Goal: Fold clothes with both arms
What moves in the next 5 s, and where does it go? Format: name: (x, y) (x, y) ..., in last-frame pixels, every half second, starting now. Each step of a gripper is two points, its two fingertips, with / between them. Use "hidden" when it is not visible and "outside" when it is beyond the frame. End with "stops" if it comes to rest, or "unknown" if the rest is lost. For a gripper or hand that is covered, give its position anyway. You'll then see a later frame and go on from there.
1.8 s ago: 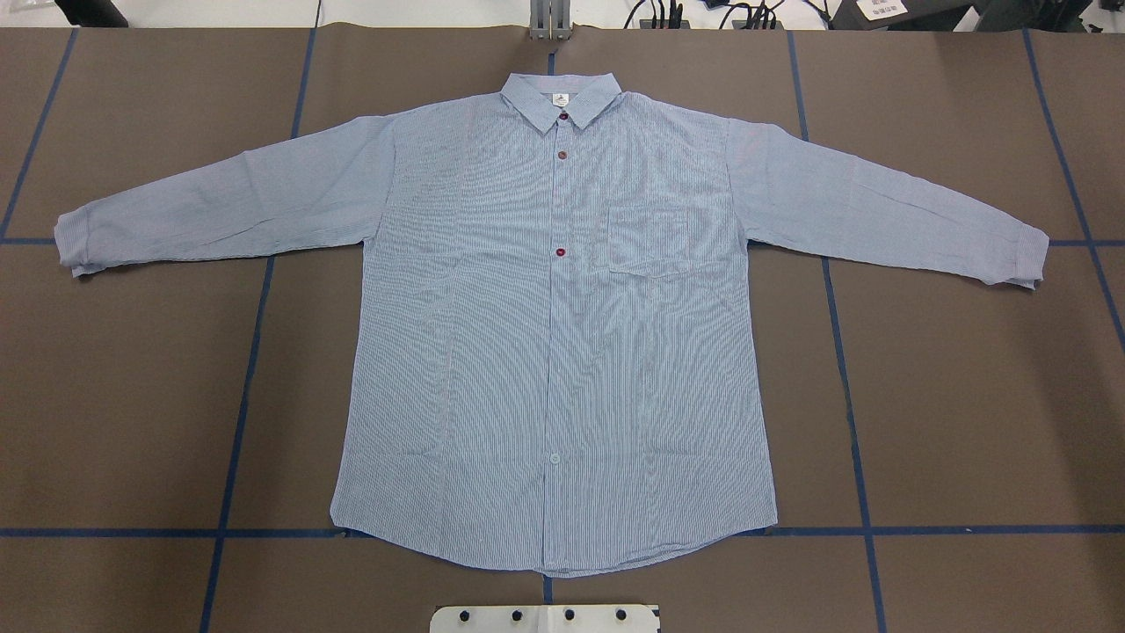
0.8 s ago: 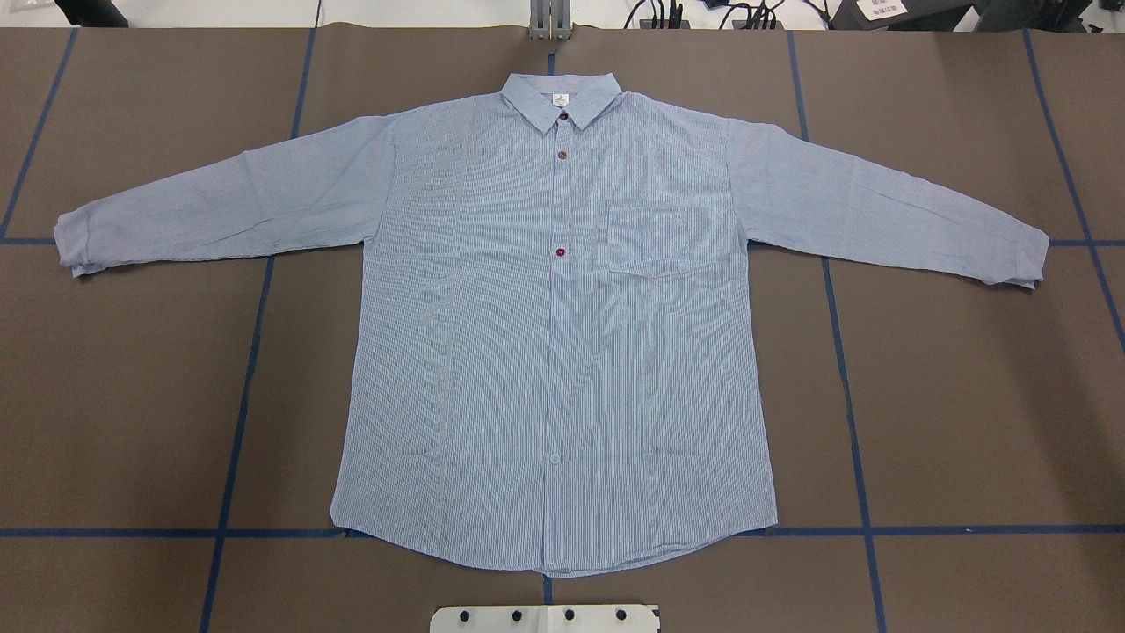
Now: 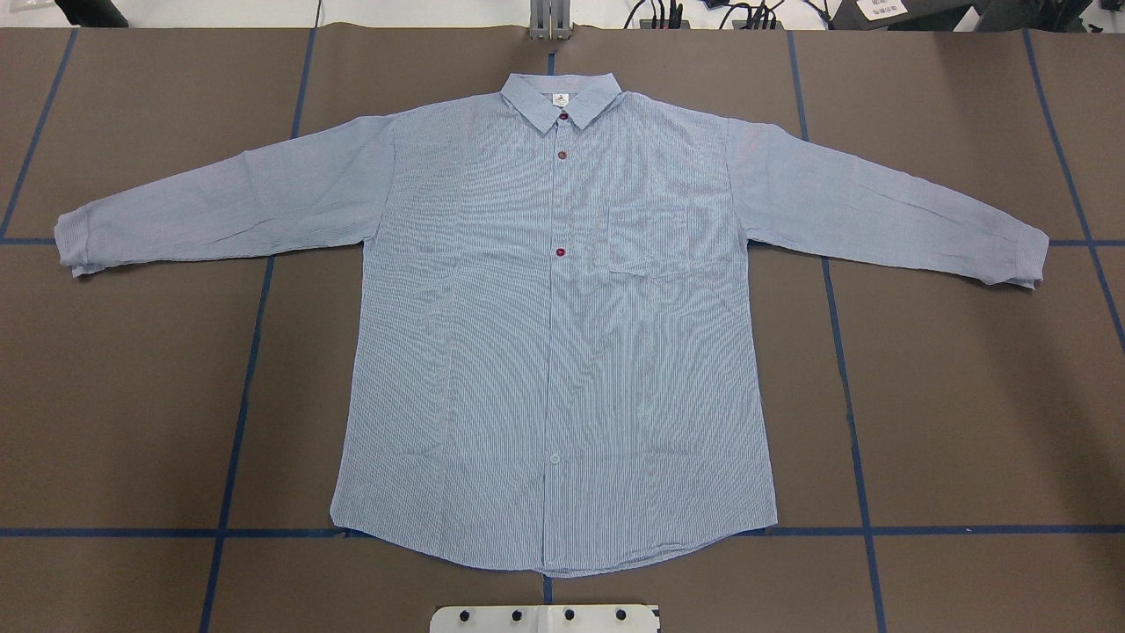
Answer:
robot's right gripper: outside outside (1070, 258)/outside (1046, 276)/(1095, 276) (1020, 267)/(1051, 268) (1014, 261)/(1046, 262) (1009, 263)/(1041, 264) (1010, 265)/(1033, 265) (1016, 259)/(1016, 259) (1026, 269)/(1031, 269) (1019, 269)/(1058, 271)

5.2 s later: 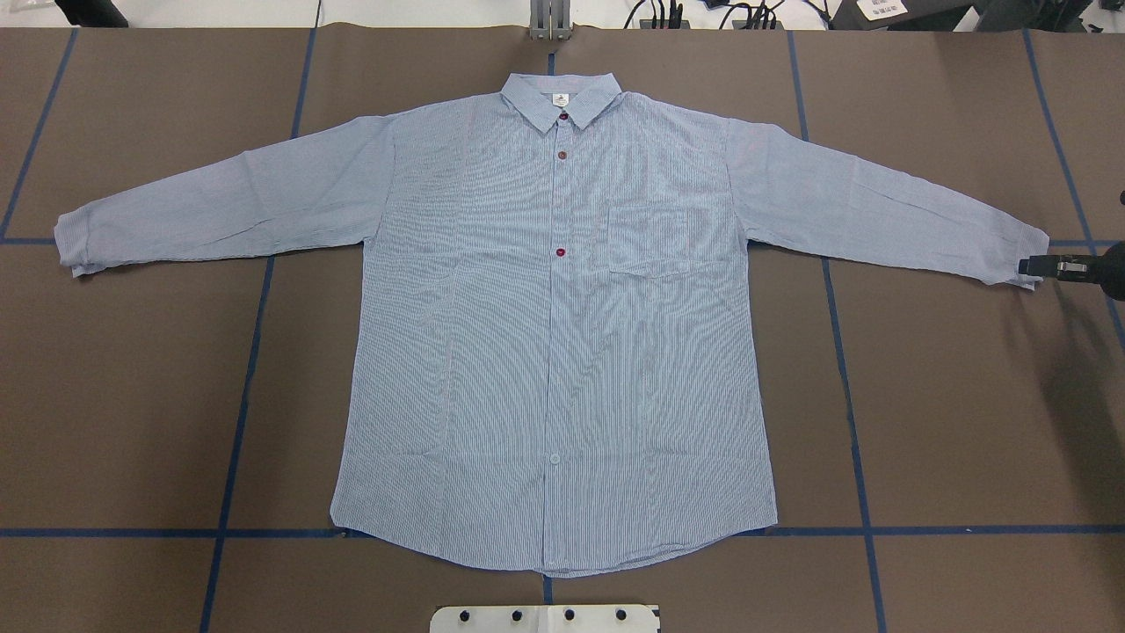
light blue striped shirt: (554, 311) (554, 311) (554, 311) (554, 311) (543, 311) (528, 315) (517, 318) stops
robot's right gripper: (1017, 264)/(1054, 267) (1008, 263)/(1041, 267) (1006, 263)/(1026, 266) (999, 253)/(1002, 253) (901, 189)/(903, 190) (668, 138)/(670, 139) (513, 118)/(516, 119) (457, 164)/(462, 166) (393, 156)/(448, 171) (428, 149)/(495, 165) (601, 126)/(679, 128)

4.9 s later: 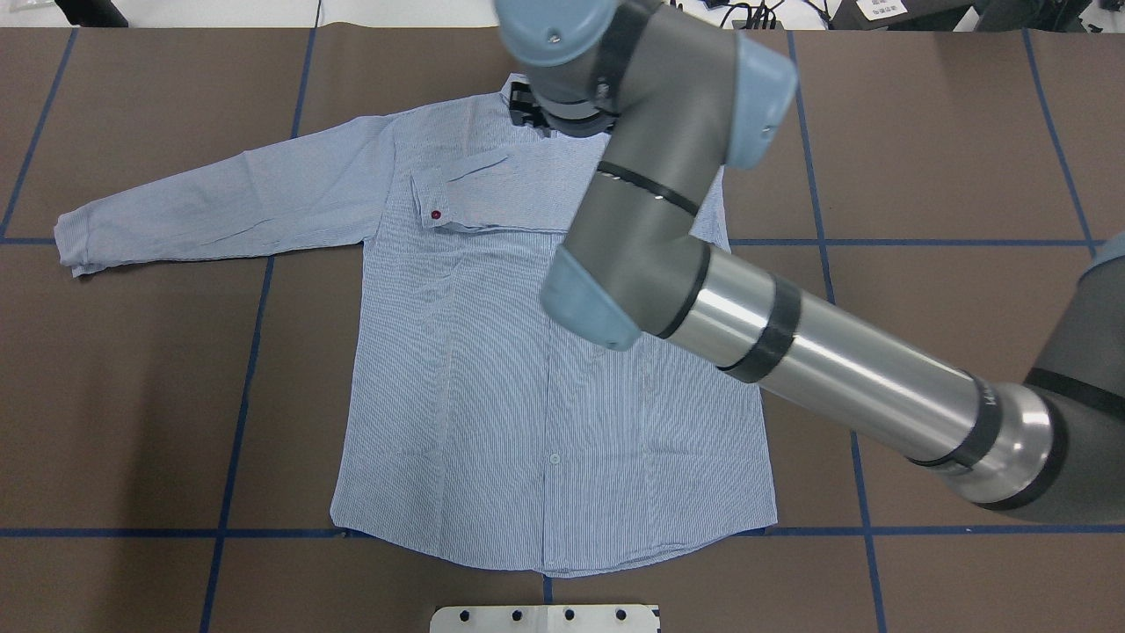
robot's left gripper: outside outside outside/(14, 210) (52, 231)/(94, 228) (50, 246)/(87, 242) (49, 248)/(85, 245) (56, 252)/(91, 249) (62, 256)/(97, 254) (64, 258)/(97, 255) (80, 256)/(90, 255) (103, 259)/(103, 259)
robot's right gripper: (565, 129)/(641, 135) (822, 141)/(904, 126) (968, 192)/(1040, 175) (994, 207)/(1064, 190) stops

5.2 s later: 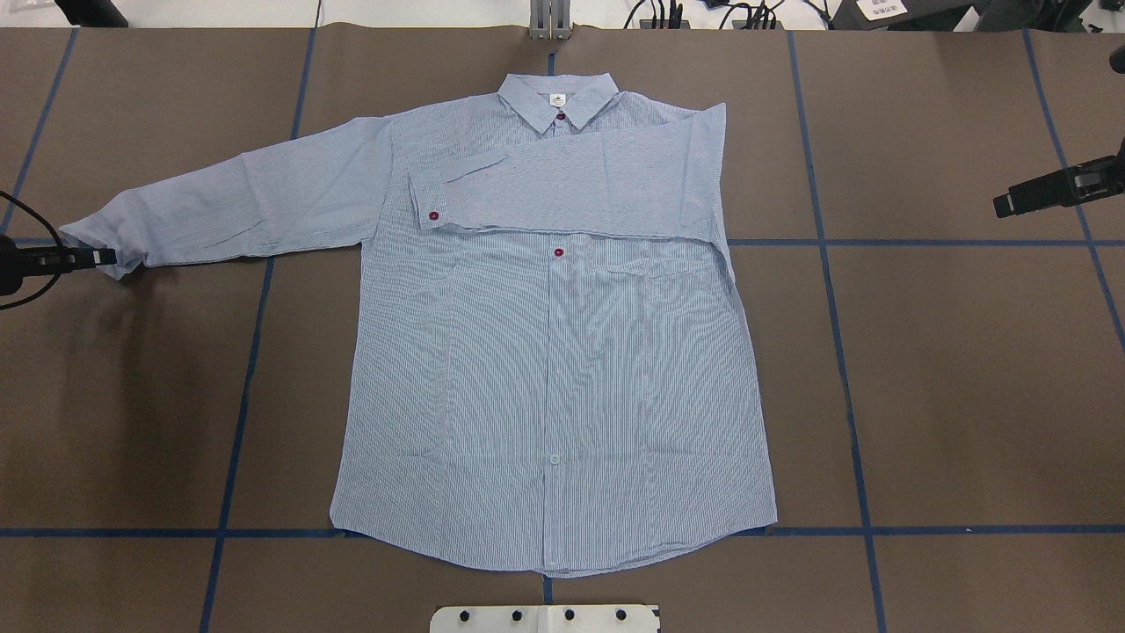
light blue striped shirt: (517, 318) (522, 320) (537, 326) (545, 329) stops
robot's left gripper: (113, 255)/(114, 255) (161, 204)/(161, 204) (350, 182)/(351, 182) (531, 186)/(532, 185) (612, 215)/(613, 215) (636, 242)/(655, 235) (644, 251)/(710, 232) (566, 268)/(636, 261) (434, 334)/(505, 335) (353, 436)/(423, 432) (316, 508)/(386, 500)
robot's right gripper: (995, 207)/(1065, 191) (995, 207)/(1065, 191) (996, 209)/(1066, 193) (996, 209)/(1066, 194) (995, 209)/(1065, 194) (994, 208)/(1064, 194) (971, 204)/(1041, 195) (826, 257)/(893, 258) (719, 388)/(789, 390) (700, 458)/(773, 462) (700, 462)/(773, 466)

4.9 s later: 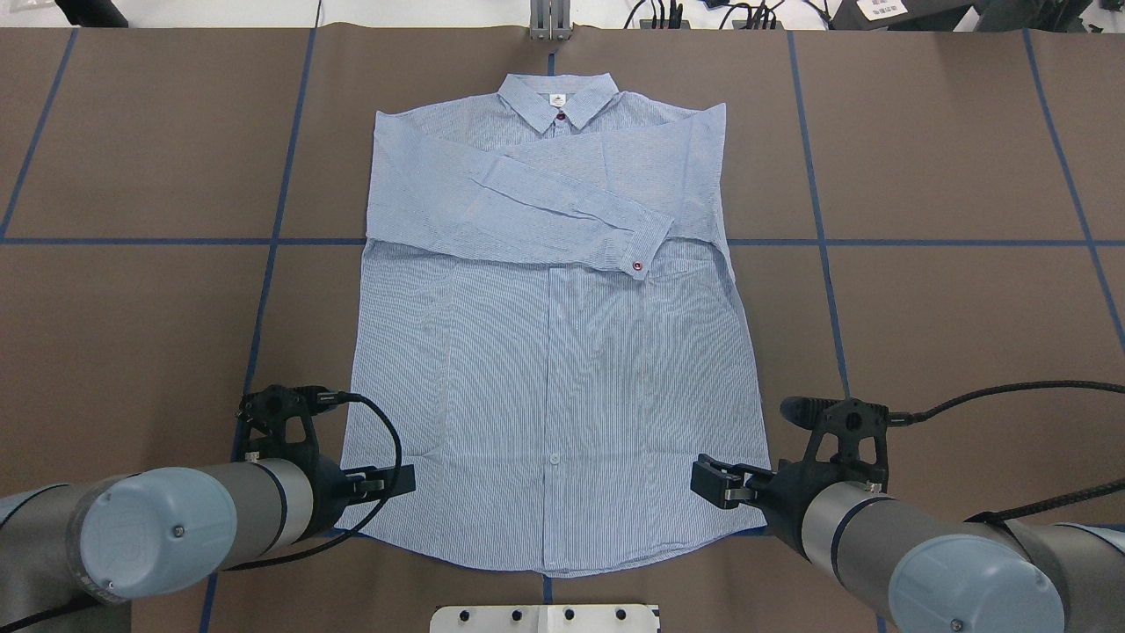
robot's left gripper: (321, 502)/(391, 494) (320, 514)/(374, 508) (330, 513)/(365, 509) (334, 512)/(362, 509) (340, 511)/(356, 509) (349, 509)/(350, 509) (350, 510)/(351, 509) (350, 508)/(351, 508) (351, 502)/(352, 502) stops
robot's right gripper: (700, 462)/(773, 466) (699, 463)/(773, 466) (698, 463)/(772, 467) (698, 464)/(771, 468) (698, 465)/(771, 468) (729, 473)/(800, 475) (783, 481)/(848, 482) (779, 497)/(822, 499) (753, 507)/(788, 509) (754, 513)/(783, 516) (758, 518)/(776, 520)

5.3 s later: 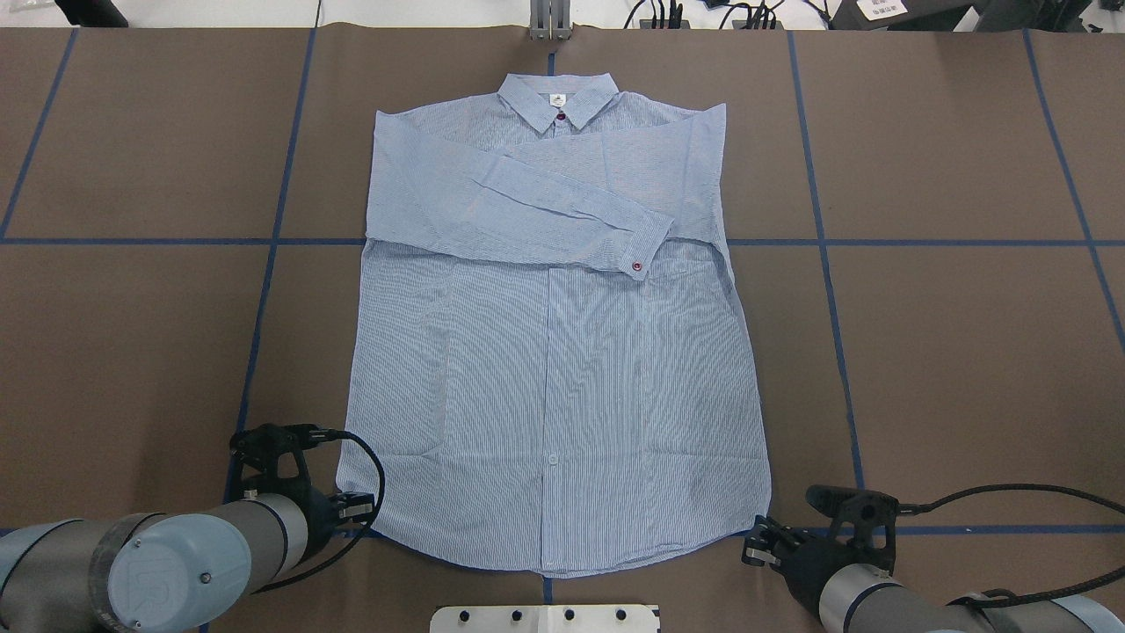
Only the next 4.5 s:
light blue striped shirt: (552, 331) (552, 331) (550, 363) (544, 414) (540, 363) (541, 338) (542, 313) (543, 292) stops
robot's left gripper: (349, 498)/(350, 497) (352, 497)/(353, 497) (318, 537)/(320, 537) (277, 558)/(278, 558) (319, 383)/(320, 383) (286, 244)/(287, 244) (323, 204)/(324, 204) (350, 206)/(350, 206) (350, 214)/(350, 214) (341, 198)/(382, 205)
robot's right gripper: (753, 520)/(762, 520) (748, 515)/(748, 515) (783, 535)/(784, 535) (830, 527)/(831, 528) (743, 399)/(744, 399) (736, 272)/(737, 273) (741, 217)/(742, 217) (711, 201)/(712, 201) (734, 186)/(736, 186) (702, 173)/(729, 178)

